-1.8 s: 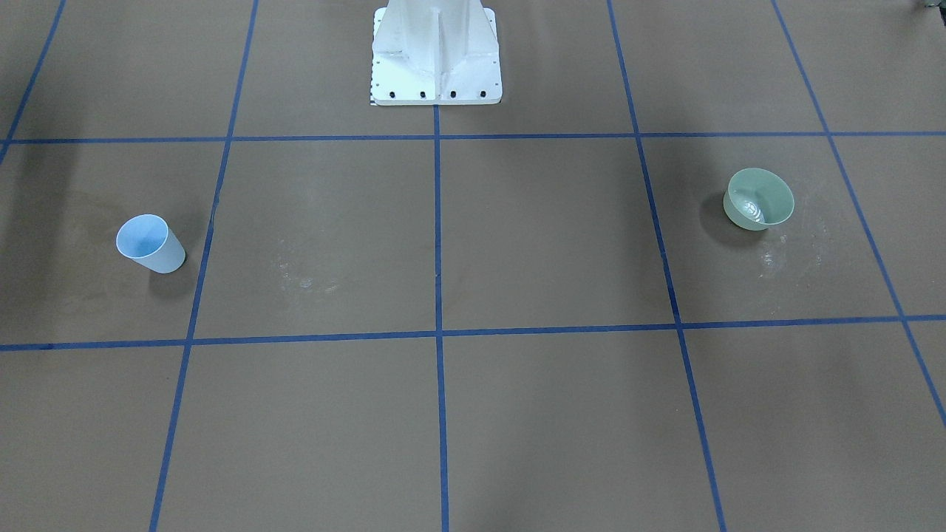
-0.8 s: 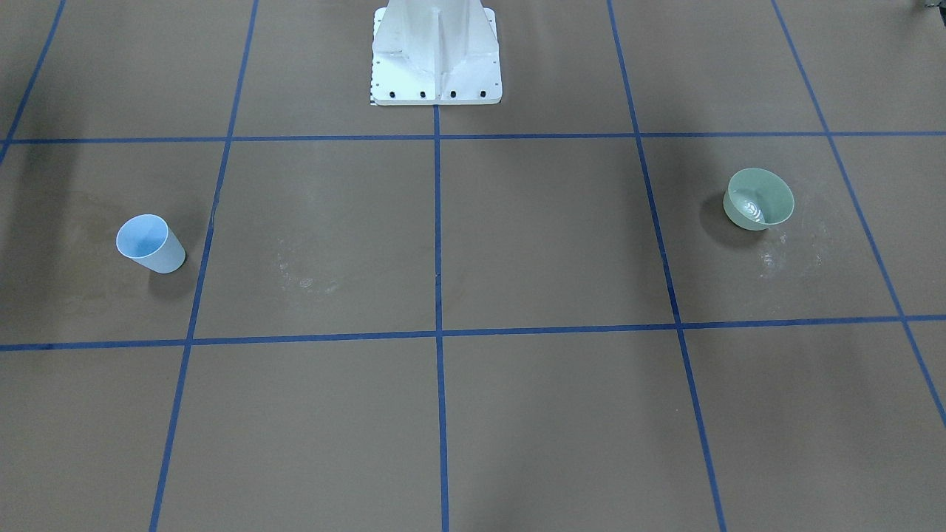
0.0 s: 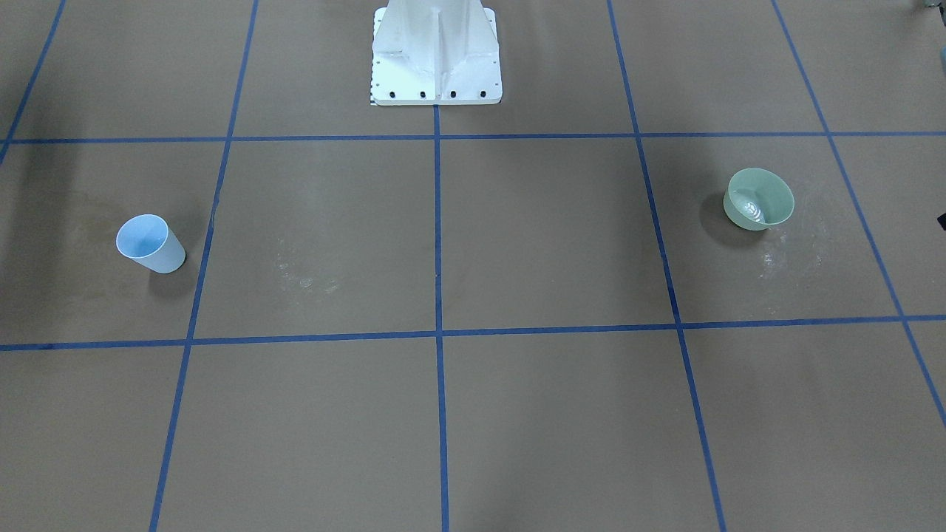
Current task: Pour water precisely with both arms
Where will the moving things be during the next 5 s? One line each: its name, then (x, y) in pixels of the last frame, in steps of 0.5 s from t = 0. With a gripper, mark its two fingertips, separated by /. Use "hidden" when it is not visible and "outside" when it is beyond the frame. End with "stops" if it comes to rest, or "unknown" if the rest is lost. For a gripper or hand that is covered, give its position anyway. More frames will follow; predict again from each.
pale green bowl: (758, 198) (758, 198) (758, 198) (757, 197) (755, 197) (744, 197) (660, 205) (576, 213) (500, 228) (440, 254) (438, 261)
robot's left gripper: outside/(944, 224) (900, 216)/(858, 220) (836, 207)/(795, 209) (811, 199)/(771, 200) (791, 196)/(772, 197) (777, 193)/(776, 194) (753, 175)/(752, 175) (659, 190)/(659, 190) (520, 213)/(519, 213) (472, 240)/(471, 240) (466, 252)/(465, 253)

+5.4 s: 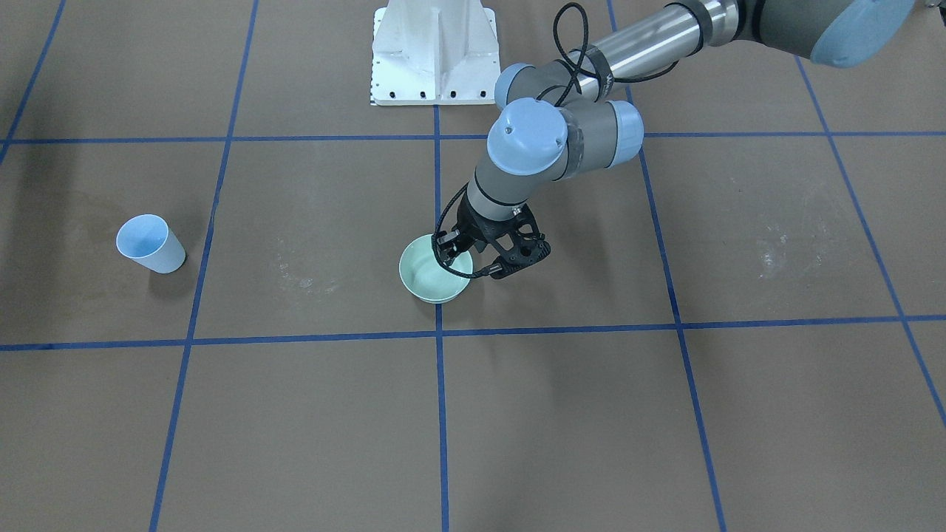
robot's left gripper: (476, 249)/(450, 260) (517, 222)/(468, 243) (565, 213)/(519, 234) (577, 213)/(532, 234) (587, 210)/(543, 231) (593, 210)/(550, 232) stops
robot's right gripper: outside outside outside (75, 167)/(13, 157) (166, 161)/(110, 151) (179, 185)/(124, 175) (183, 207)/(127, 197) (187, 220)/(132, 209) (197, 227)/(143, 216) (185, 233)/(131, 221) (173, 241)/(118, 227)

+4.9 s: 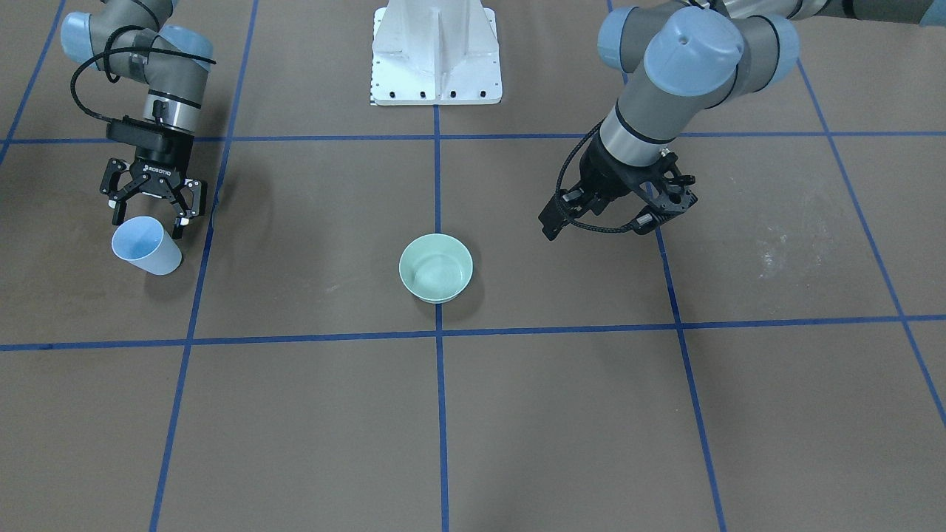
light blue cup: (146, 245) (142, 248) (139, 250) (135, 251) (132, 253) (131, 259) (117, 265) (153, 260) (225, 244) (322, 214) (347, 217)
robot's left gripper: (592, 212)/(550, 234) (592, 212)/(550, 234) (593, 212)/(550, 234) (592, 212)/(550, 234) (592, 212)/(550, 234) (591, 211)/(549, 233) (590, 210)/(548, 232) (610, 211)/(562, 225) (684, 231)/(631, 236) (753, 242)/(695, 241) (813, 247)/(752, 244)
robot's right gripper: (175, 239)/(120, 226) (170, 245)/(115, 231) (175, 249)/(120, 236) (166, 257)/(111, 243) (167, 274)/(113, 261) (163, 283)/(118, 276) (150, 289)/(106, 283) (172, 286)/(122, 288) (273, 262)/(225, 281) (359, 222)/(323, 251) (402, 223)/(370, 252)

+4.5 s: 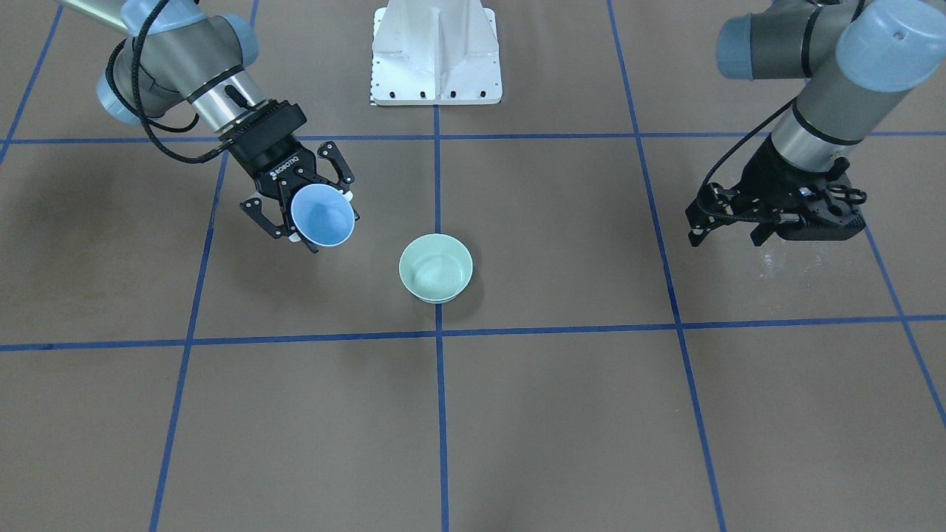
light blue cup: (321, 214) (346, 217) (371, 219) (396, 222) (404, 219) (409, 220) (413, 223) (416, 224) (416, 223) (410, 224) (387, 233)
robot's left gripper: (750, 241)/(693, 241) (811, 247)/(750, 244) (832, 250)/(771, 246) (844, 251)/(783, 247) (849, 250)/(788, 246) stops
robot's right gripper: (357, 223)/(320, 252) (401, 222)/(369, 251) (406, 225)/(377, 253) (408, 216)/(381, 243) (412, 207)/(385, 234) (420, 204)/(392, 229) (422, 208)/(394, 232) (419, 199)/(390, 223) (419, 201)/(390, 224) (424, 202)/(395, 224) (425, 206)/(395, 229)

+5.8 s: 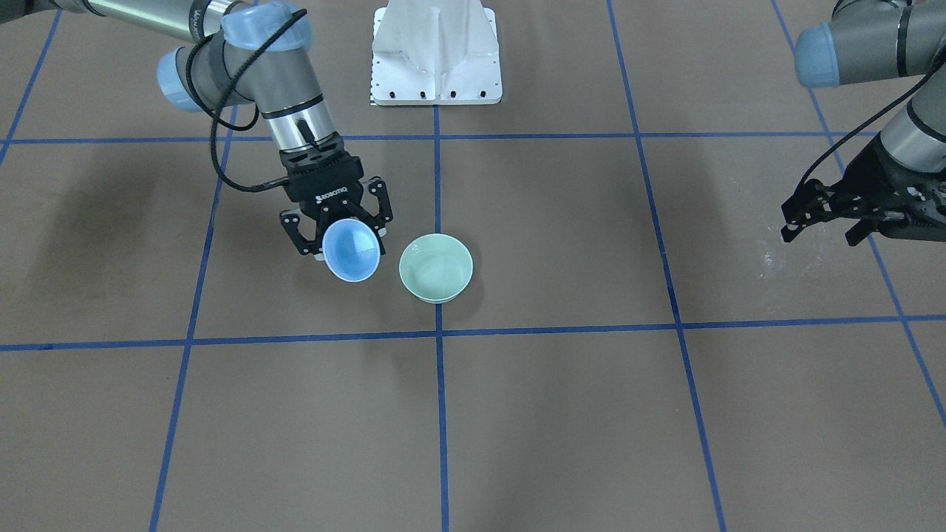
light blue cup: (349, 248) (231, 238) (114, 228) (37, 217) (65, 207) (93, 197) stops
robot's right gripper: (380, 255)/(338, 272) (246, 248)/(198, 253) (87, 242)/(37, 240) (81, 236)/(34, 234) (113, 222)/(67, 221) (127, 216)/(83, 217) (128, 213)/(85, 216) (126, 214)/(81, 216) (134, 208)/(77, 212) (125, 202)/(68, 207) (122, 197)/(66, 204)

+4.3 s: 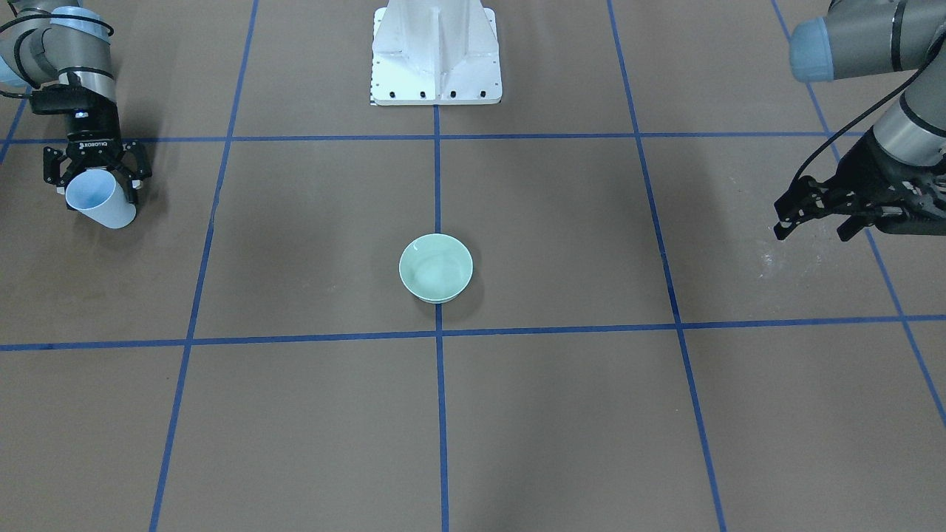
robot's left gripper: (837, 237)/(779, 235) (837, 236)/(779, 235) (838, 236)/(779, 234) (838, 236)/(779, 234) (837, 236)/(778, 234) (771, 237)/(715, 237) (680, 224)/(628, 226) (666, 223)/(614, 225) (618, 224)/(565, 226) (524, 237)/(470, 241) (491, 264)/(441, 269)
robot's right gripper: (130, 204)/(73, 209) (121, 198)/(64, 205) (125, 193)/(69, 201) (116, 182)/(59, 191) (108, 170)/(48, 181) (110, 155)/(50, 169) (69, 162)/(3, 173) outside outside outside outside

